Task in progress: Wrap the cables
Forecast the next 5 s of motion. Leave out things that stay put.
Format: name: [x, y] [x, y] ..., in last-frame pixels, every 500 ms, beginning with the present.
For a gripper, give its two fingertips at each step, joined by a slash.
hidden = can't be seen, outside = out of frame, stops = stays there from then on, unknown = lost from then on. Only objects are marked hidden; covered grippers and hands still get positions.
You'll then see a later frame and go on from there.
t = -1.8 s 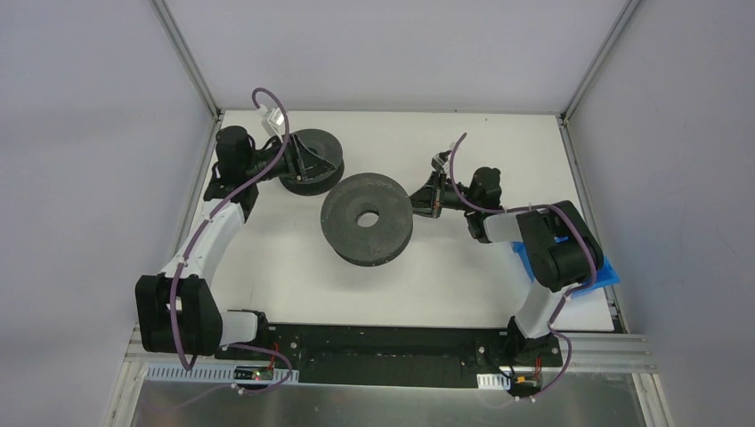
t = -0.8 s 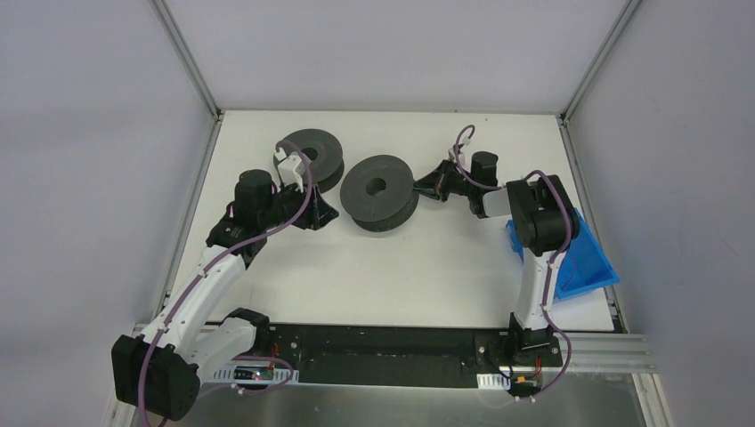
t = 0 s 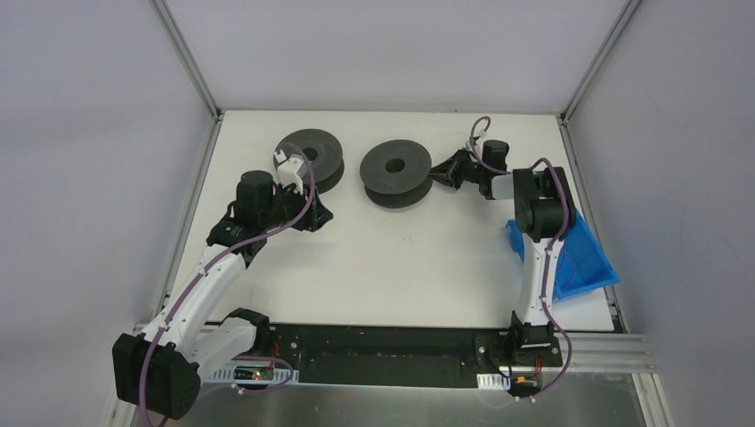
dark grey spool: [396, 173] [408, 159] [415, 159] stops
dark grey spool: [310, 162] [310, 162] [310, 162] [310, 162] [309, 161] [309, 160] [314, 160] [319, 174] [328, 227] [330, 234] [330, 234]
robot's left gripper: [320, 208]/[332, 213] [320, 209]/[333, 214] [320, 209]/[333, 214] [305, 207]/[320, 211] [295, 171]/[314, 186] [313, 164]/[326, 183] [309, 147]/[310, 148] [305, 158]/[305, 158] [317, 216]/[317, 216] stops
robot's right gripper: [426, 173]/[426, 173] [438, 164]/[438, 164] [443, 160]/[445, 167] [465, 162]/[471, 171] [444, 159]/[457, 164] [466, 181]/[482, 184] [458, 187]/[473, 191] [480, 205]/[501, 215] [550, 210]/[564, 226] [543, 213]/[555, 223] [539, 213]/[548, 220]

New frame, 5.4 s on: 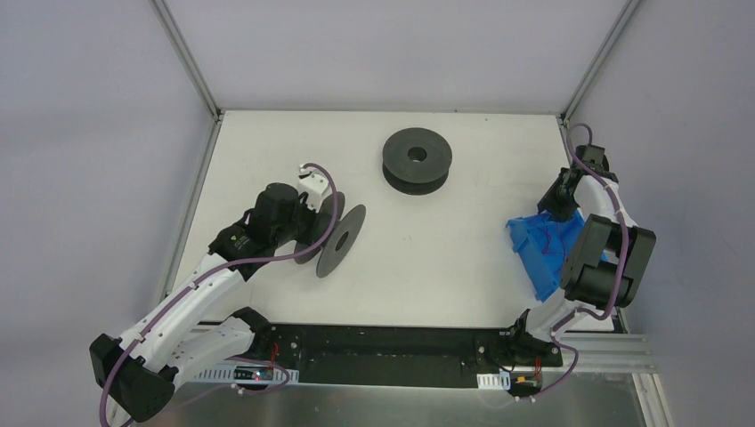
dark grey spool: [329, 234] [328, 234] [328, 234] [327, 233] [325, 231] [323, 229] [319, 227] [312, 223] stops
thin red cable: [551, 248] [554, 245] [555, 242] [551, 211] [529, 167] [490, 178] [448, 245] [423, 284] stops
robot's left gripper: [318, 219]/[319, 220] [317, 219]/[317, 219] [317, 219]/[317, 219] [316, 218]/[316, 218] [315, 216]/[315, 217] [311, 214]/[311, 215] [307, 213]/[308, 214] [301, 211]/[301, 211] [290, 208]/[291, 208] stops
robot's right gripper: [542, 213]/[550, 218] [548, 213]/[548, 213] [557, 206]/[557, 206] [590, 128]/[590, 128] [597, 36]/[597, 36] [461, 115]/[461, 115] [439, 226]/[447, 229] [400, 239]/[415, 237] [409, 254]/[423, 254] [412, 264]/[423, 265] [419, 267]/[419, 267]

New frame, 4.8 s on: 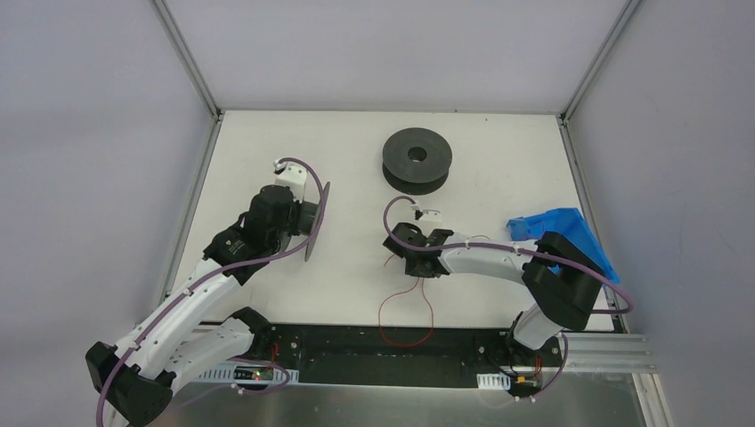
dark grey spool: [306, 218] [317, 225] [326, 230] [326, 231] [325, 231] [324, 232] [323, 232] [329, 232] [338, 232] stops
thin red cable: [425, 285] [421, 272] [417, 259] [408, 252] [400, 248] [398, 248] [398, 249] [399, 241] [402, 232] [402, 236] [401, 242]
robot's left gripper: [290, 207]/[291, 207] [304, 210]/[306, 211] [314, 206]/[318, 208] [310, 207]/[316, 208] [296, 200]/[307, 202] [291, 207]/[307, 209] [303, 209]/[314, 211] [320, 212]/[320, 212] [320, 207]/[326, 209] [312, 203]/[327, 206] [318, 201]/[331, 204]
robot's right gripper: [415, 268]/[422, 269] [420, 252]/[420, 252] [409, 217]/[409, 217] [373, 210]/[373, 210] [341, 201]/[341, 201] [343, 212]/[343, 212] [343, 202]/[343, 202] [367, 163]/[367, 163] [361, 171]/[361, 171] [349, 189]/[349, 189] [345, 194]/[345, 194]

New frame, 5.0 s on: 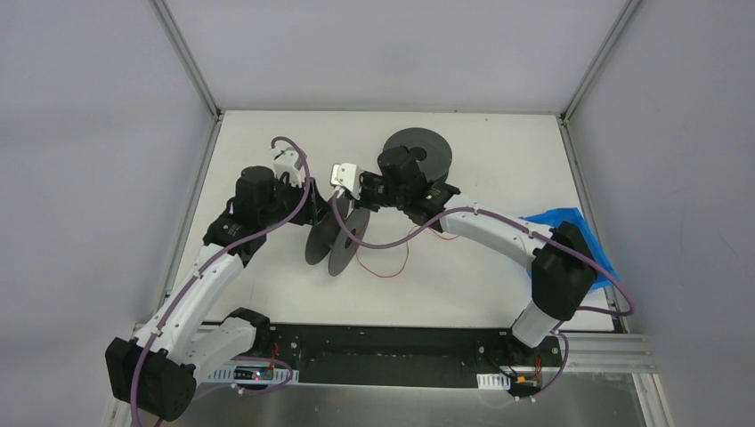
dark grey spool: [337, 234] [336, 236] [327, 235] [314, 231] [305, 221] [303, 225] [305, 225] [308, 216] [310, 211] [317, 226] [322, 239]
thin red cable: [401, 242] [401, 243] [397, 242] [392, 239] [395, 231] [397, 222] [400, 217] [401, 243] [402, 266] [405, 252] [407, 240]
robot's left gripper: [317, 202]/[331, 205] [322, 208]/[327, 209] [321, 212]/[322, 212] [305, 211]/[306, 211] [288, 198]/[289, 198] [283, 202]/[284, 202] [286, 200]/[287, 200] [284, 179]/[284, 179] [284, 188]/[285, 188] [292, 208]/[293, 208] [309, 209]/[309, 209]
robot's right gripper: [345, 194]/[345, 194] [344, 195]/[344, 195] [342, 199]/[343, 195] [354, 216]/[360, 204] [339, 246]/[350, 229] [338, 244]/[347, 232] [370, 201]/[370, 201] [347, 251]/[347, 251] [330, 295]/[330, 295] [326, 256]/[326, 256] [332, 223]/[332, 223]

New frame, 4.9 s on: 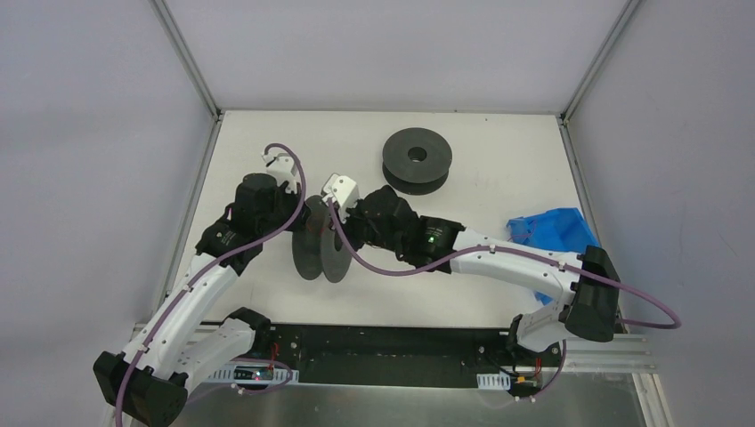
dark grey spool: [322, 238] [320, 242] [325, 259] [326, 252] [324, 242] [322, 239] [322, 241] [323, 243] [324, 245] [324, 247] [318, 250]
thin red cable: [407, 239] [405, 241] [389, 235] [390, 235] [390, 236] [393, 236] [398, 234] [403, 232] stops
robot's left gripper: [308, 208]/[308, 209] [312, 212]/[312, 213] [316, 228]/[317, 229] [323, 227]/[324, 227] [315, 214]/[316, 214] [318, 211]/[319, 211] [319, 206]/[325, 210] [316, 213]/[321, 216] [316, 220]/[322, 225] [316, 223]/[324, 229] [321, 227]/[321, 227]
robot's right gripper: [331, 223]/[331, 223] [336, 208]/[336, 208] [377, 197]/[377, 196] [382, 202]/[382, 202] [376, 220]/[376, 220] [370, 219]/[370, 219] [370, 206]/[370, 206] [364, 195]/[364, 195] [380, 189]/[380, 189] [382, 191]/[382, 191] [383, 225]/[395, 217]

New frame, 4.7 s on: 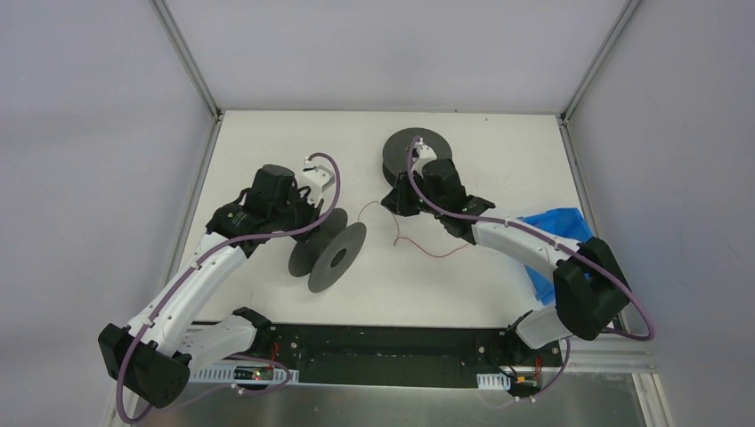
dark grey spool: [327, 250] [310, 249] [294, 249] [292, 244] [290, 241] [293, 242] [298, 244] [307, 245] [316, 239] [320, 236] [320, 235]
thin red cable: [408, 236] [407, 235] [406, 234] [405, 234] [405, 235] [407, 231] [411, 225] [415, 218] [418, 220] [420, 221] [420, 230]
robot's left gripper: [320, 226]/[320, 226] [318, 228]/[319, 228] [287, 227]/[287, 227] [277, 221]/[278, 221] [277, 220]/[278, 220] [277, 220]/[278, 220] [279, 220]/[280, 220] [296, 221]/[297, 221] [309, 216]/[310, 217] [310, 212]/[315, 214] [296, 197]/[308, 202]
robot's right gripper: [382, 202]/[385, 201] [383, 228]/[393, 214] [376, 213]/[379, 197] [346, 223]/[344, 206] [322, 231]/[320, 214] [314, 220]/[314, 220] [341, 202]/[341, 202] [378, 160]/[378, 160] [379, 164]/[379, 164] [382, 173]/[382, 173] [372, 187]/[372, 187]

